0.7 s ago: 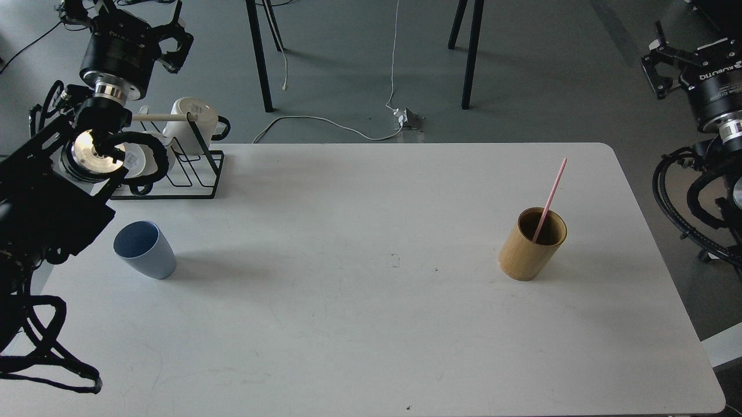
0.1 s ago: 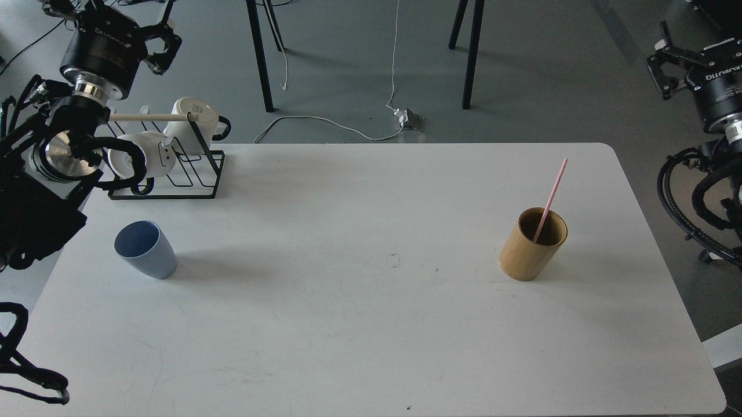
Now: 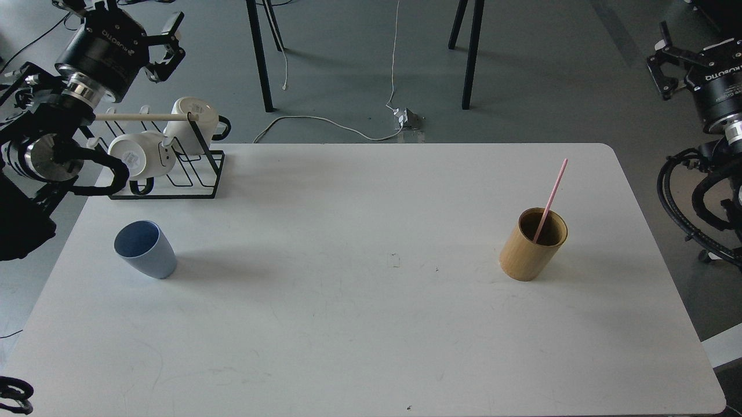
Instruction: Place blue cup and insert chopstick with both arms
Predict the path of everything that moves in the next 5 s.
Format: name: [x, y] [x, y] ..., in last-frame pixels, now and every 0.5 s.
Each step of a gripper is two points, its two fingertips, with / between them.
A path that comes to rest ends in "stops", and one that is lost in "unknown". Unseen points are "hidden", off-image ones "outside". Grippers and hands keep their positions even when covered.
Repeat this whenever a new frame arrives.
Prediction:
blue cup: [146, 249] [146, 249] [146, 249] [146, 249] [150, 243] [201, 231] [311, 226] [392, 250] [394, 271] stops
robot's left gripper: outside/[183, 19] [177, 53]/[168, 79] [125, 193]/[95, 180] [129, 224]/[104, 215] [131, 240]/[130, 240] [149, 196]/[149, 196] [326, 202]/[326, 202] [387, 229]/[387, 228] [393, 256]/[382, 240] [400, 108]/[369, 116] outside
robot's right gripper: outside/[666, 20] outside/[672, 26] outside/[682, 22] outside/[680, 21] outside/[691, 18] outside/[689, 17] outside outside outside outside [695, 19]/[674, 77]

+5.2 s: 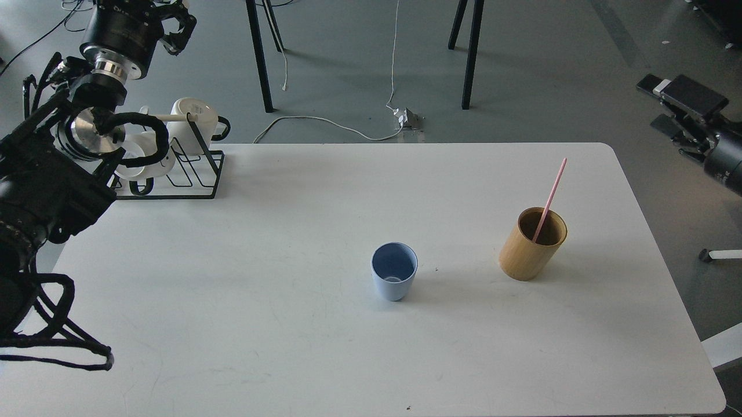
pink chopstick: [545, 214] [545, 214] [545, 214] [550, 214] [561, 192] [494, 115] [439, 184] [417, 217] [401, 233] stops
robot's left gripper: outside outside/[181, 24] outside/[179, 28] outside/[170, 28] outside/[165, 23] outside/[148, 20] outside/[139, 17] outside/[137, 17] outside/[136, 17] outside/[138, 18] outside/[154, 19]
robot's right gripper: [639, 84]/[653, 118] [562, 178]/[588, 185] [543, 184]/[560, 187] [551, 193]/[552, 193] [562, 172]/[563, 172] [507, 83]/[507, 83] [427, 166]/[428, 166] [413, 195]/[415, 195] [400, 199]/[423, 199] outside/[504, 33] outside

